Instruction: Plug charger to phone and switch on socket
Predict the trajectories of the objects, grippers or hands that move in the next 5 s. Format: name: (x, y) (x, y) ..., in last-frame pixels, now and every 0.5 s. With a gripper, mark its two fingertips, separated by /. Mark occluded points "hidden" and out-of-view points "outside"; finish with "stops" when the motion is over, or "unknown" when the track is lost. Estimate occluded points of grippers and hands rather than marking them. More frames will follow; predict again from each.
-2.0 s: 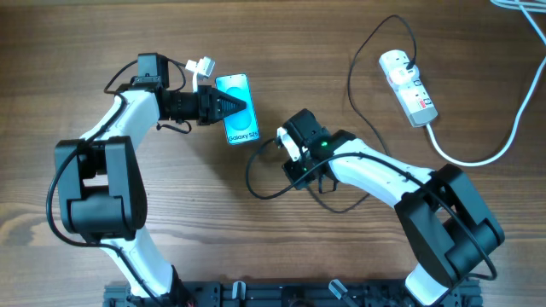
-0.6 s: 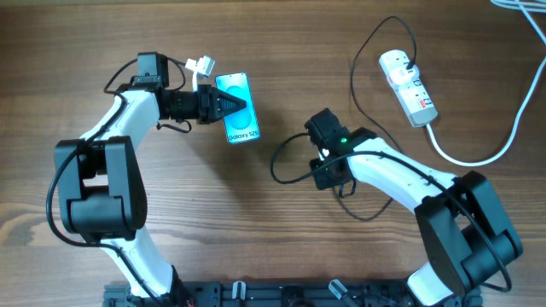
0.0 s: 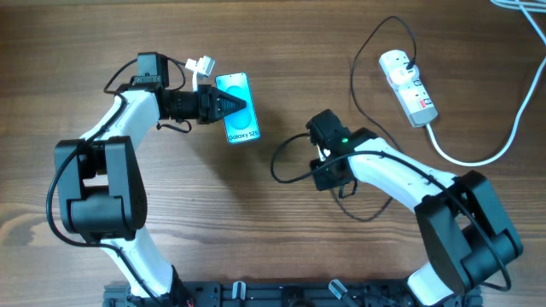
blue-screen Galaxy phone: (237, 107) (237, 102) (237, 101) (237, 97) stops
black charging cable: (369, 119) (341, 130) (331, 128) stops
robot's left gripper: (244, 104)/(245, 104) (245, 99)/(245, 99) (245, 97)/(245, 97) (245, 95)/(245, 94) (245, 92)/(245, 92) (252, 95)/(252, 94) (251, 94)/(251, 94) stops
robot's right gripper: (325, 179)/(326, 179) (259, 166)/(259, 166) (248, 153)/(248, 153) (243, 153)/(243, 153) (252, 144)/(252, 144) stops

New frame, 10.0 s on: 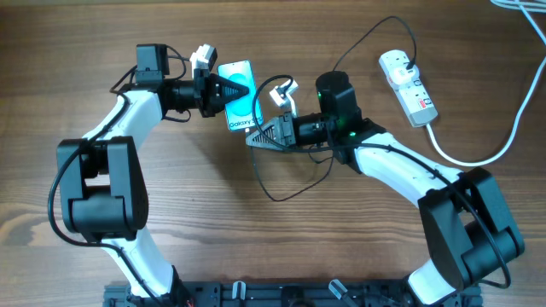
black charging cable: (331, 125) (330, 125) (330, 125) (351, 123) (373, 122) (373, 121) (374, 120) (373, 120) (365, 123) (349, 128) (342, 128)
robot's right gripper: (248, 141)/(249, 141) (248, 140)/(248, 140) (249, 139)/(249, 139) (259, 146)/(259, 146) (334, 167)/(335, 167) (335, 166)/(347, 166) (341, 169)/(345, 169) (342, 170)/(342, 170) (315, 170)/(316, 170) (273, 164)/(274, 164) (254, 164)/(254, 164)

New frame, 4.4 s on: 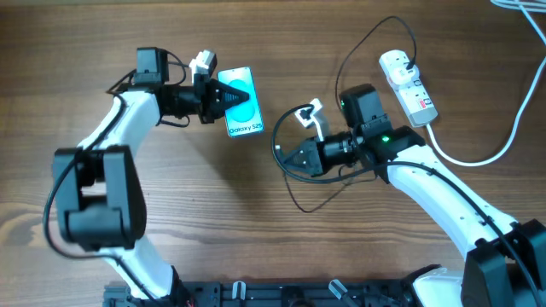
black charging cable: (350, 128) (344, 128) (337, 127) (331, 127) stops
robot's right gripper: (279, 162)/(279, 162) (255, 165)/(255, 165) (253, 163)/(253, 163) (251, 159)/(251, 159) (251, 157)/(251, 157) (251, 155)/(251, 155) (251, 154)/(251, 153) (252, 152)/(252, 152) stops

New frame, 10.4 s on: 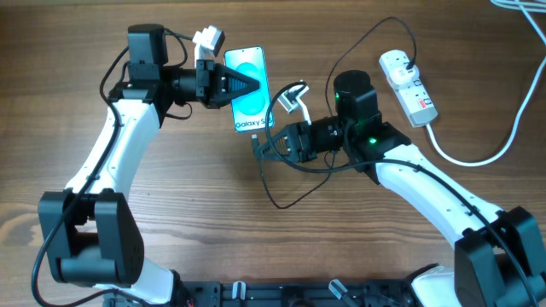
robot's right gripper: (257, 153)/(257, 153) (256, 152)/(256, 152) (256, 150)/(256, 150) (256, 150)/(256, 150) (256, 150)/(256, 150) (257, 149)/(257, 149) (259, 146)/(259, 146) (259, 145)/(259, 145) (258, 142)/(258, 142) (257, 136)/(259, 136) (263, 147)/(265, 144)

